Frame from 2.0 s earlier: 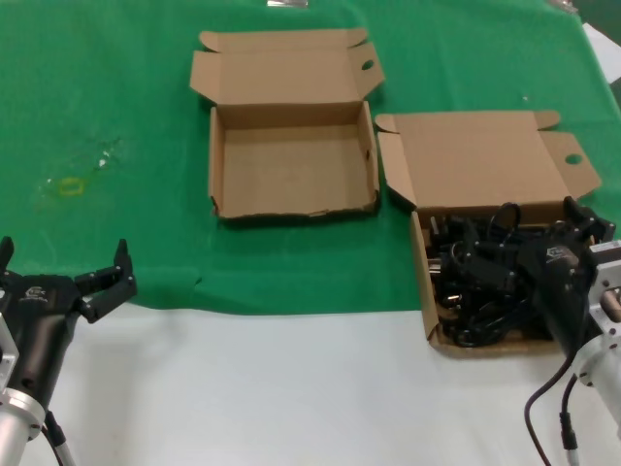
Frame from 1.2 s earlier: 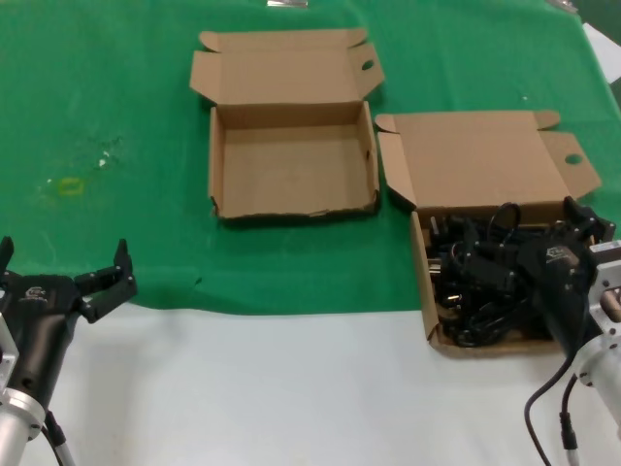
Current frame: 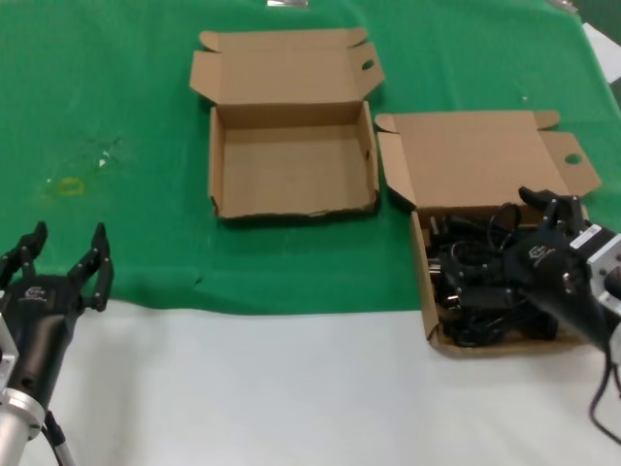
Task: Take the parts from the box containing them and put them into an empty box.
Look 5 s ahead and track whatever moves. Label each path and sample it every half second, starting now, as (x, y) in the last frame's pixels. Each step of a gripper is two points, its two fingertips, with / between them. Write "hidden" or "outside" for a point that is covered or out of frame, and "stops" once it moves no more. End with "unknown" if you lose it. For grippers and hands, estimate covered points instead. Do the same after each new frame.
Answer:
black bundled power cord: (504, 252) (504, 252) (504, 252) (504, 252) (504, 252) (504, 252) (503, 253) (503, 253) (501, 242) (485, 211) (448, 183)
robot's left gripper: (35, 235)/(95, 234) (53, 232)/(80, 231) (63, 230)/(70, 230) stops
robot's right gripper: (446, 255)/(523, 194) (478, 289)/(513, 195) (547, 318)/(535, 218) (552, 300)/(523, 208) (539, 298)/(507, 212) (531, 289)/(504, 212) (517, 279)/(497, 221) (514, 278)/(506, 253) (513, 256)/(508, 241) (498, 221)/(495, 205) (452, 195)/(450, 180)

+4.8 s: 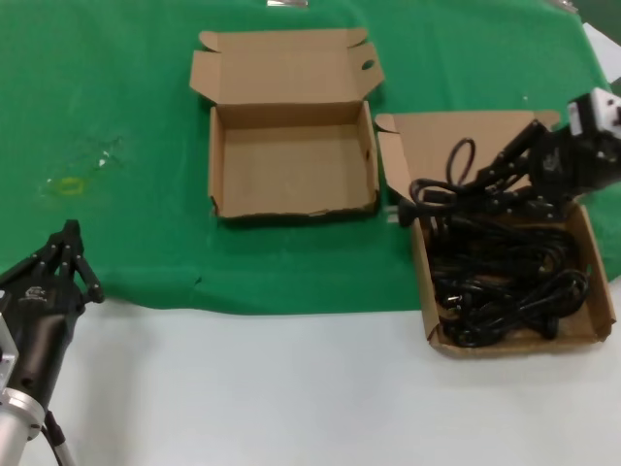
black bundled power cord: (467, 191) (420, 171) (378, 154) (338, 139) (311, 137) (298, 141) (296, 146) (297, 157) (299, 169) (301, 176) (301, 176)
robot's right gripper: (473, 205)/(471, 190) (423, 183)/(421, 168) (384, 165)/(383, 150) (339, 150)/(339, 136) (312, 152)/(313, 137) (296, 157)/(297, 143) (293, 160)/(294, 147) (294, 164)/(295, 150) (291, 167)/(293, 142) (295, 161)/(302, 107) (298, 156)/(313, 79)

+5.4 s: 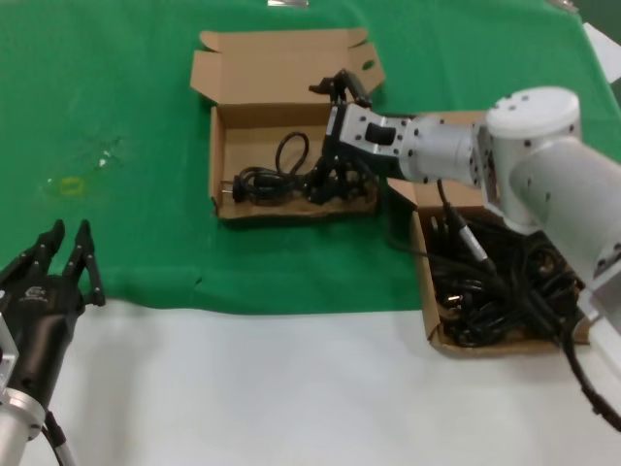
robot's left gripper: (60, 231)/(73, 230) (43, 233)/(88, 232) (23, 239)/(104, 237) (7, 246)/(115, 243) stops
robot's right gripper: (290, 175)/(311, 92) (276, 209)/(316, 133) (293, 224)/(351, 162) (342, 229)/(414, 184) (415, 229)/(501, 201) (466, 227)/(561, 207) stops

